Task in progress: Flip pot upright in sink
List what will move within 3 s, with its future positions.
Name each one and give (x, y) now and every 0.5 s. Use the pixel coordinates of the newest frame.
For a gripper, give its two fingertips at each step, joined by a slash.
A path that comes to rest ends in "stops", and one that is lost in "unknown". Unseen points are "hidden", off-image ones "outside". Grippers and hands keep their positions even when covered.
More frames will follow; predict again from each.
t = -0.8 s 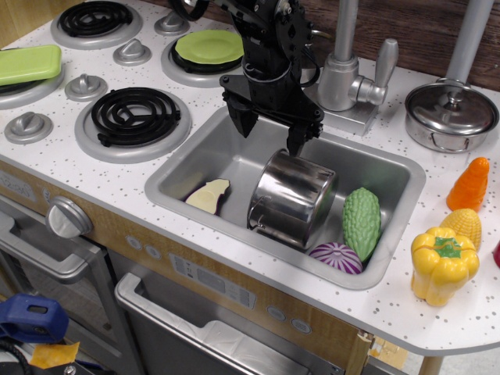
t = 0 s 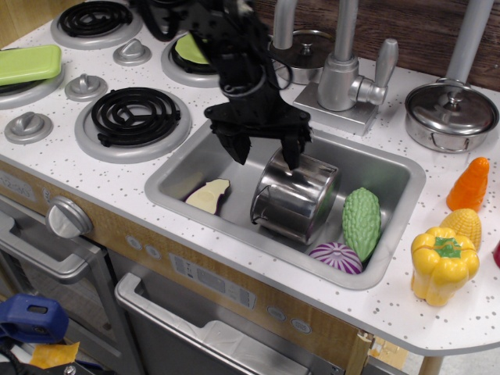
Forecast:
steel pot: (295, 197) (293, 200) (295, 203) (306, 198) (259, 202) (262, 204) (263, 205)
black robot gripper: (241, 163)/(293, 169) (259, 181)/(307, 172) (275, 194)/(320, 173) (296, 183)/(329, 169) (290, 192)/(307, 192) (286, 192)/(314, 193) (284, 191)/(319, 193)

